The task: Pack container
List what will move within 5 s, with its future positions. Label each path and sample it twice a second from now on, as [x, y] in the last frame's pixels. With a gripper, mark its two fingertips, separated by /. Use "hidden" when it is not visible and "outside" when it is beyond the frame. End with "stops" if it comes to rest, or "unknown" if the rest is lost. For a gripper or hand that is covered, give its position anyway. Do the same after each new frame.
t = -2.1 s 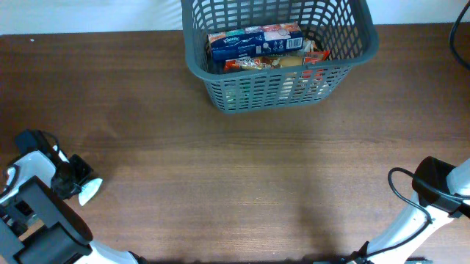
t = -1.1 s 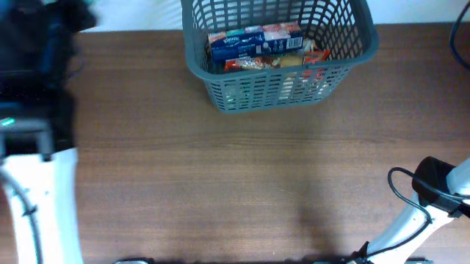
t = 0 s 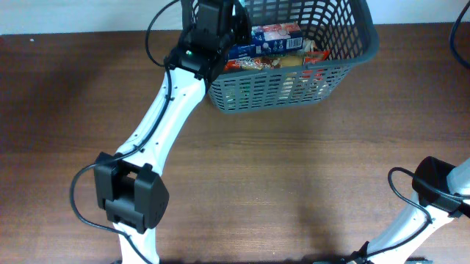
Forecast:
light teal packet: [239, 11] [247, 42] [255, 74] [257, 80] stops
robot's left gripper: [241, 14]/[242, 14] [232, 23]/[251, 22] [215, 8]/[245, 7] [112, 3]/outside [69, 66]/[120, 57] [61, 117]/[103, 101] [107, 159]/[141, 143] [116, 168]/[149, 152] [117, 170]/[150, 154] [127, 124]/[163, 119] [136, 127]/[175, 134]

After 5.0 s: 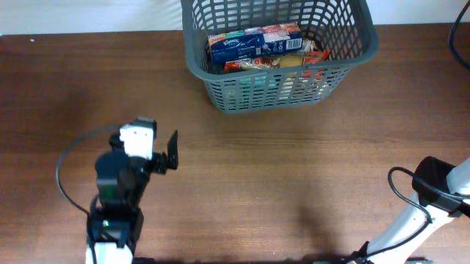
robot's left gripper: [136, 127]/[175, 134] [134, 137]/[175, 146] [130, 148]/[172, 156] [124, 152]/[167, 158] [121, 155]/[164, 159] [130, 158]/[171, 166] [134, 161]/[174, 170] stops

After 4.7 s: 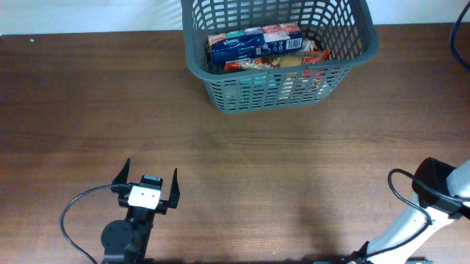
robot's right gripper: outside outside [425, 56]/outside [401, 97]/[462, 97] [368, 139]/[423, 132] [352, 151]/[402, 141] [342, 152]/[387, 142] [338, 153]/[381, 144] [334, 155]/[375, 146] [328, 162]/[366, 154] [328, 162]/[366, 154]

